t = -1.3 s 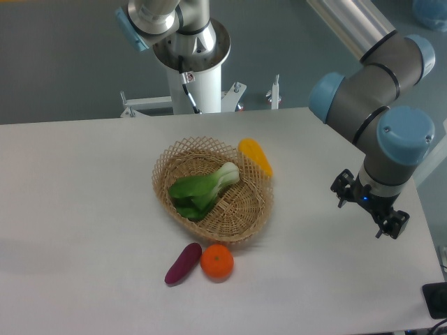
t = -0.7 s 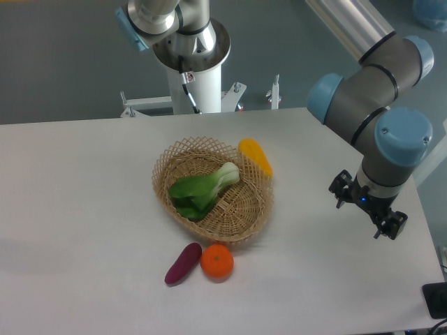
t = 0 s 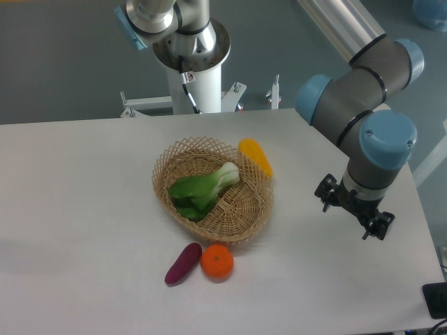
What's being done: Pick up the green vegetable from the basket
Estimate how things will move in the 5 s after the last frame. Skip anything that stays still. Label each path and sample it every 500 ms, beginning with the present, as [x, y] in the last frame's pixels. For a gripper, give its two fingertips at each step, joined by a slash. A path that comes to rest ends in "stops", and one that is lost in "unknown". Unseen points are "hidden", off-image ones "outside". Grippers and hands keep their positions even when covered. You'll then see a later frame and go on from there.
green bok choy: [203, 191] [203, 191] [203, 191] [203, 191] [203, 191] [203, 191] [205, 192] [207, 193] [232, 200] [282, 213] [318, 229]
gripper: [365, 235]/[328, 210] [347, 232]/[312, 207] [291, 211]/[262, 185] [236, 192]/[213, 165] [224, 187]/[202, 161] [227, 191]/[206, 166] [220, 190]/[211, 181] [222, 188]/[218, 184] [244, 196]/[238, 191] [293, 205]/[285, 201] [331, 222]/[323, 218]

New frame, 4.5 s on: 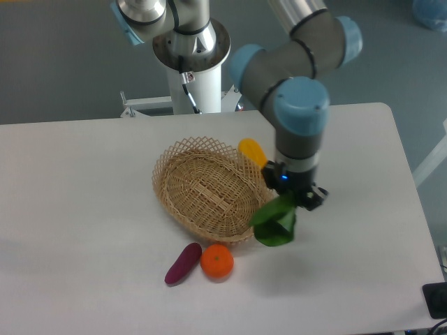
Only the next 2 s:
green bok choy: [282, 213] [318, 229] [335, 234] stops
gripper: [293, 205]/[285, 201] [331, 222]/[323, 218] [348, 226]/[339, 220] stops

